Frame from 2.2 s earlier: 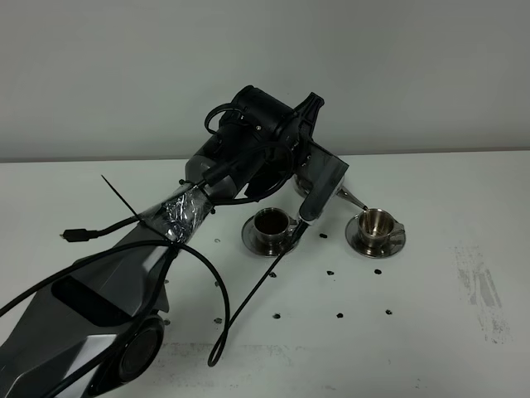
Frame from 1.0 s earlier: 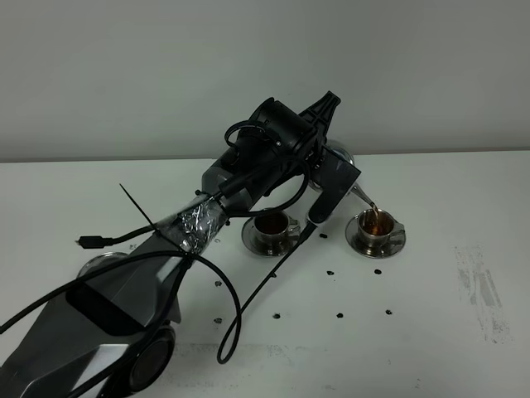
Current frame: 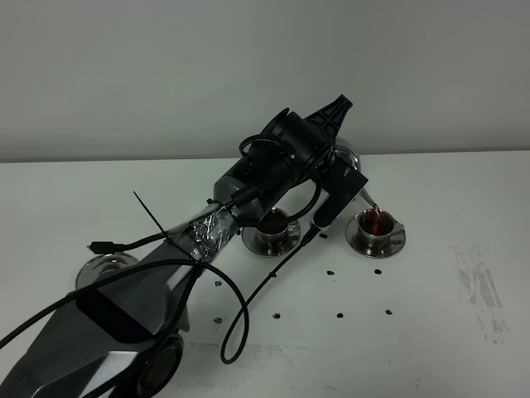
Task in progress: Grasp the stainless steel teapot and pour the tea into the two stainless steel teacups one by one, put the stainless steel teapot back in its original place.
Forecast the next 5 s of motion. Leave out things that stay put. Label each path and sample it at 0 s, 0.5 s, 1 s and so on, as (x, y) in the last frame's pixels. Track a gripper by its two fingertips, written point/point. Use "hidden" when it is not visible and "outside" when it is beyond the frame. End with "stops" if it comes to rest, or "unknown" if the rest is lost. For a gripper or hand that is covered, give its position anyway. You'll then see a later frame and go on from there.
stainless steel teapot: (335, 163) (335, 163) (337, 164) (339, 165) (334, 163) (331, 168) (355, 190) (377, 214) (376, 262) (363, 271) (298, 238)
black robot gripper: (306, 143)/(311, 148) (307, 142)/(313, 148) (310, 142)/(316, 148) (313, 143)/(318, 149) (303, 145)/(309, 151) (296, 156)/(301, 162) (315, 185)/(320, 191) (333, 215)/(338, 221) (340, 267)/(346, 273) (328, 276)/(335, 282) (265, 248)/(272, 253)

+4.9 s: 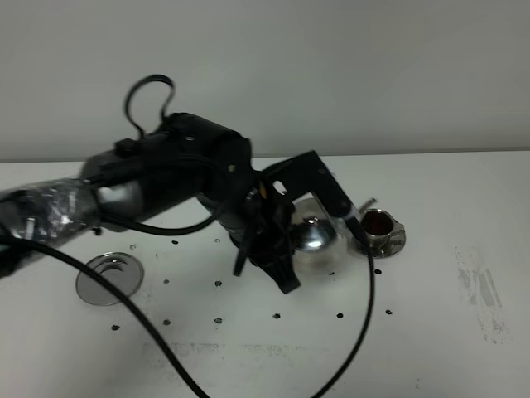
stainless steel teapot: (316, 236) (242, 245) (168, 253) (110, 260) (113, 261) (111, 262) (108, 264) stops
black robot gripper: (282, 245)/(288, 250) (213, 257)/(220, 262) (144, 270)/(153, 274) (90, 281)/(99, 283) (94, 283)/(103, 285) (91, 284)/(100, 286) (86, 286)/(101, 289) (60, 285)/(100, 280) (30, 282)/(94, 267) outside outside

